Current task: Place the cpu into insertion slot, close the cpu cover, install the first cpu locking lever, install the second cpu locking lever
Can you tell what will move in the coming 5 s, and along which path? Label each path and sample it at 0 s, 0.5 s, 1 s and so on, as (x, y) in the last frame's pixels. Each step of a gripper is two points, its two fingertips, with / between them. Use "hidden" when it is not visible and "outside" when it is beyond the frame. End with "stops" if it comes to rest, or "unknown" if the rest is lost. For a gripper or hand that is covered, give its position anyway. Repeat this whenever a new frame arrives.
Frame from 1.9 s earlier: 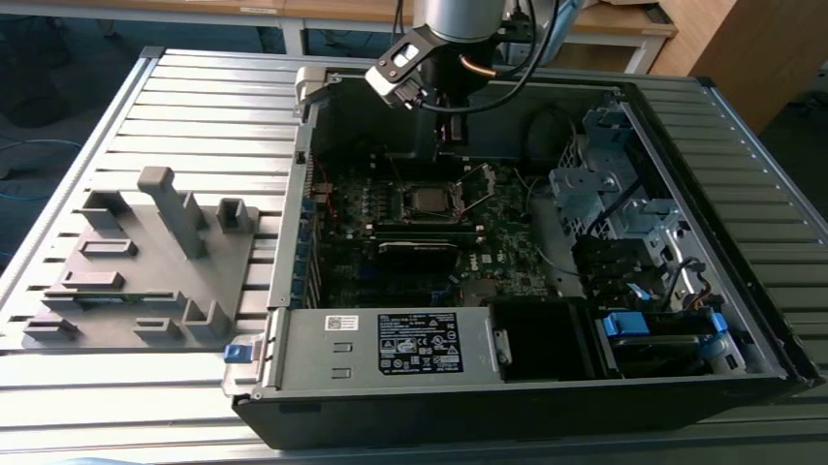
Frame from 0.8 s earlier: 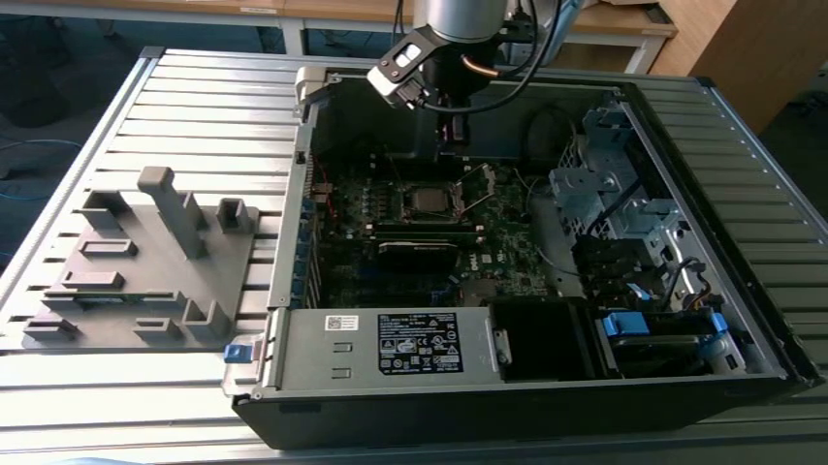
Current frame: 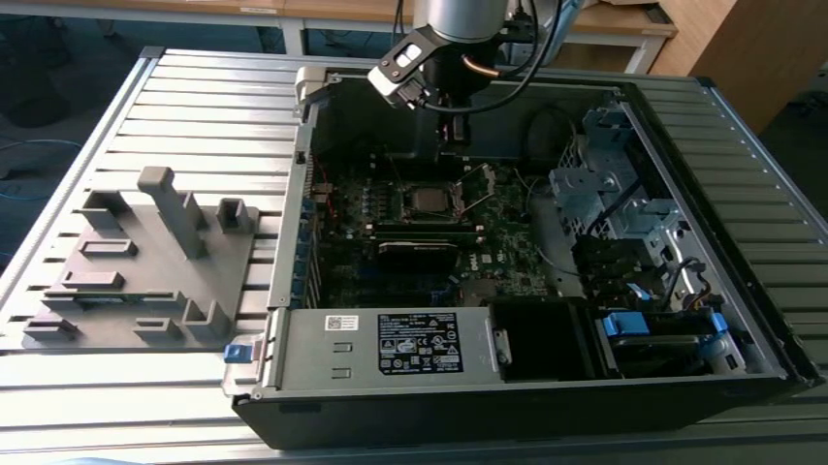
gripper: (447, 166)/(446, 166) (447, 166)/(447, 166) (447, 166)/(447, 166) (447, 166)/(447, 166) (448, 166)/(448, 166) (454, 166)/(454, 166) (459, 166)/(459, 166) (464, 167)/(464, 166) (470, 167)/(470, 167) (475, 167)/(475, 167) (480, 167)/(479, 167)

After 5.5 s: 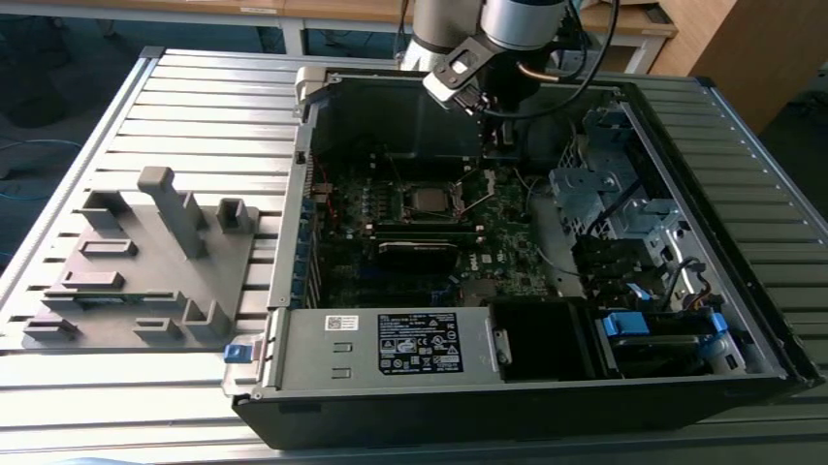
gripper: (485, 167)/(485, 167) (491, 167)/(491, 167) (498, 167)/(498, 167) (504, 167)/(504, 166) (505, 167)/(505, 166) (508, 166)/(508, 166) (508, 167)/(508, 166) (507, 170)/(507, 169) (507, 172)/(507, 172) stops

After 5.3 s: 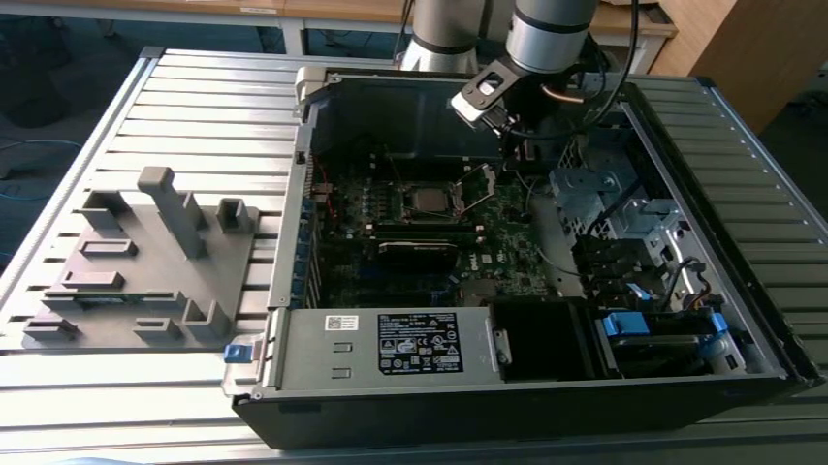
metal CPU socket cover: (475, 189) (475, 189) (474, 188) (472, 186) (467, 184) (460, 184) (450, 184) (436, 195) (430, 201) stops
gripper: (505, 178)/(505, 177) (505, 178)/(505, 177) (503, 178)/(503, 177) (498, 178)/(498, 178) (490, 178)/(490, 178) (480, 178)/(480, 178) (470, 178)/(470, 178) (467, 178)/(467, 178) (467, 178)/(467, 178) (457, 179)/(457, 179) (453, 180)/(453, 179)

